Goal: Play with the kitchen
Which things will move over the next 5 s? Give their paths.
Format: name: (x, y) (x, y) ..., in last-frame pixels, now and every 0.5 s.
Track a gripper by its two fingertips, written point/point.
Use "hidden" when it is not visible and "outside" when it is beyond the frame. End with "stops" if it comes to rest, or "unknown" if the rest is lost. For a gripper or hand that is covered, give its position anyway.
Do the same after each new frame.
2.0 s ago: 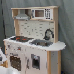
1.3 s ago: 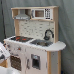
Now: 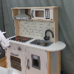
white robot gripper: (6, 32)/(11, 40) (7, 28)/(12, 36) (10, 25)/(12, 34) (12, 25)/(14, 34) (15, 25)/(16, 34) (18, 24)/(17, 33) (21, 24)/(19, 32) (24, 26)/(21, 33) (29, 27)/(24, 33) (33, 30)/(28, 35) (37, 33)/(30, 37)

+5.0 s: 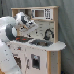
small metal pot: (42, 44) (42, 44) (42, 44) (42, 44) (42, 44) (41, 42) (39, 36) (32, 32) hidden hidden hidden
white robot gripper: (37, 33)/(30, 37) (39, 37)/(32, 40) (40, 40)/(34, 42) (41, 42)/(36, 43) (42, 44)/(38, 45) (40, 42)/(39, 42) (38, 35)/(37, 35) (31, 31)/(30, 32) (25, 31)/(24, 32) (22, 32)/(21, 33) (21, 34)/(20, 34)

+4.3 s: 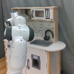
white robot gripper: (22, 32)/(21, 32) (21, 33)/(20, 34) (20, 35)/(19, 35) (19, 35)/(18, 36) (19, 35)/(18, 35) (20, 33)/(19, 34) (19, 32)/(18, 32) (18, 32)/(17, 32) (17, 35)/(16, 35) (18, 35)/(15, 36) (20, 34)/(13, 36)

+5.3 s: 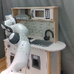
white robot gripper: (20, 32)/(12, 34) (18, 29)/(10, 32) (16, 27)/(8, 31) (14, 26)/(7, 30) (12, 25)/(6, 29) (10, 27)/(4, 31) (8, 28)/(2, 34) (6, 31)/(1, 37) (4, 35)/(0, 41) (2, 38)/(0, 43) outside

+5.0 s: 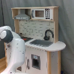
white robot gripper: outside outside outside (3, 46)/(3, 53) (4, 45)/(5, 52) (6, 43)/(7, 51) (8, 42)/(9, 49) (9, 42)/(9, 50) stops

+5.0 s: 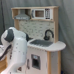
white robot gripper: (9, 42)/(9, 50) (9, 42)/(9, 50) (9, 43)/(9, 49) (9, 45)/(9, 48) (9, 45)/(9, 48) (9, 45)/(9, 48) (9, 45)/(8, 48) (10, 45)/(8, 47) (10, 45)/(8, 47) stops

